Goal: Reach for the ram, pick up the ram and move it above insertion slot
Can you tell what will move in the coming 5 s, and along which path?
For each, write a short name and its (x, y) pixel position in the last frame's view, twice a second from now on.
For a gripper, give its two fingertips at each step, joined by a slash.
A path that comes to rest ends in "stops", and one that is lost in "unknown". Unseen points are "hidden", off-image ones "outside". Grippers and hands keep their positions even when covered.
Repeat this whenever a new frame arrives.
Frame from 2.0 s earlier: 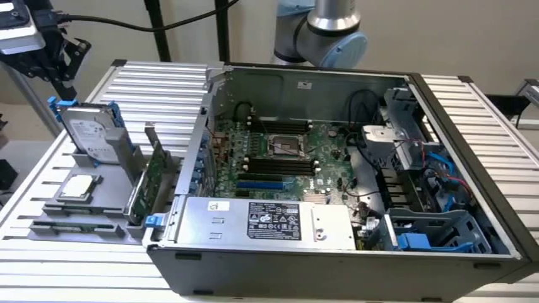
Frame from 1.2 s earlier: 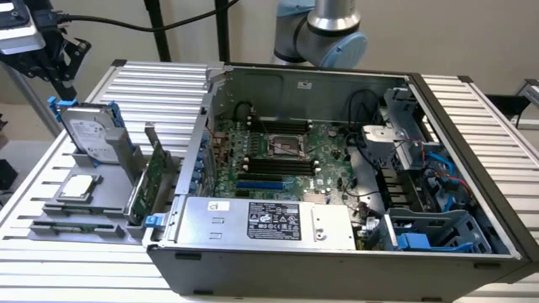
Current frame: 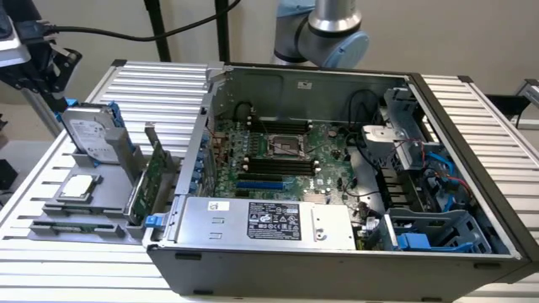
gripper: (66, 110)/(65, 110) (59, 121)/(59, 121) (53, 134)/(53, 134) (46, 147)/(46, 147) (40, 159)/(40, 159) stops

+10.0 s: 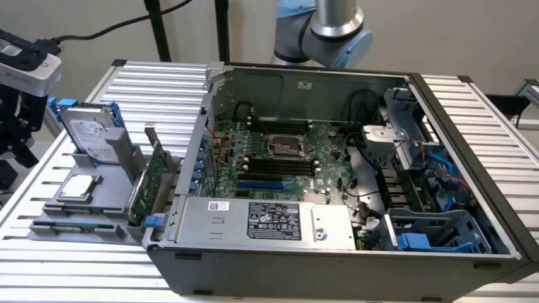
gripper: (38, 165)/(38, 165) (39, 166)/(38, 166) (39, 167)/(39, 167) (39, 168)/(39, 168) (40, 170)/(40, 170) (41, 171)/(41, 171) (42, 171)/(41, 171) (44, 167)/(39, 176) (47, 162)/(35, 181) (50, 166)/(38, 186) (53, 171)/(41, 190)

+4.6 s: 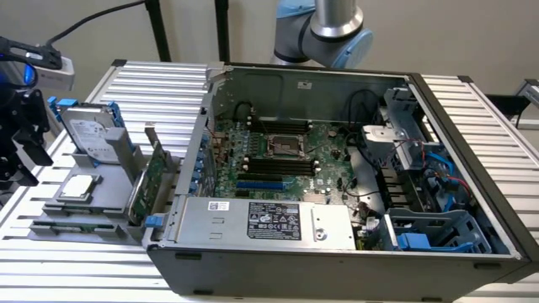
gripper: (51, 167)/(39, 187) (54, 172)/(42, 191) (56, 176)/(45, 195) (59, 180)/(48, 199) (62, 184)/(51, 203) (64, 188)/(54, 207) (66, 192)/(57, 210) (69, 195)/(59, 214) (71, 199)/(61, 218) (73, 204)/(64, 222) (74, 209)/(65, 228)

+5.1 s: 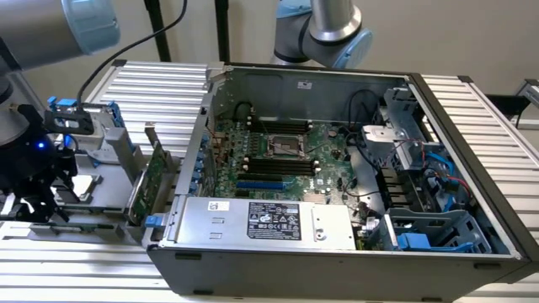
gripper: (75, 210)/(66, 229) (76, 215)/(67, 234) (78, 219)/(69, 238) (80, 222)/(72, 241) (82, 225)/(74, 244) (84, 226)/(76, 245) (85, 226)/(77, 245) (85, 227)/(77, 244) (84, 229)/(78, 242) (82, 233)/(80, 239) (82, 235)/(80, 239)

